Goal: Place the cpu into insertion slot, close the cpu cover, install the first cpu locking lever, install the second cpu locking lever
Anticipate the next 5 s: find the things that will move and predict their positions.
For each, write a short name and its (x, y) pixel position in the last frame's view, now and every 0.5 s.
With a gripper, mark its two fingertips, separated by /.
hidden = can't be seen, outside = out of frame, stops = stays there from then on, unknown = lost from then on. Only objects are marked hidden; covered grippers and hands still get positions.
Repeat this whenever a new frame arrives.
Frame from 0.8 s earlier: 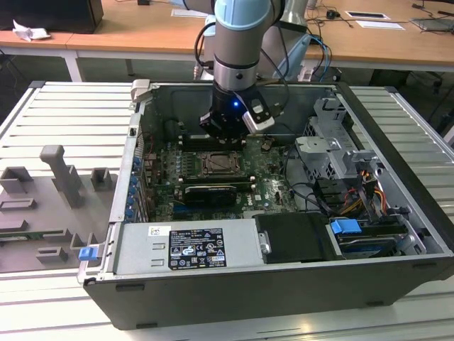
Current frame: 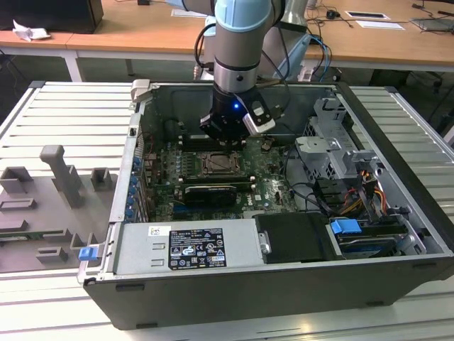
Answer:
gripper: (227, 154)/(227, 154) (228, 152)/(227, 152) (228, 152)/(228, 152) (229, 156)/(229, 156) (229, 154)/(229, 154) (230, 160)/(230, 160) (231, 169)/(231, 169) (224, 171)/(224, 171) (213, 172)/(213, 172) (212, 175)/(212, 175) (209, 174)/(208, 174)

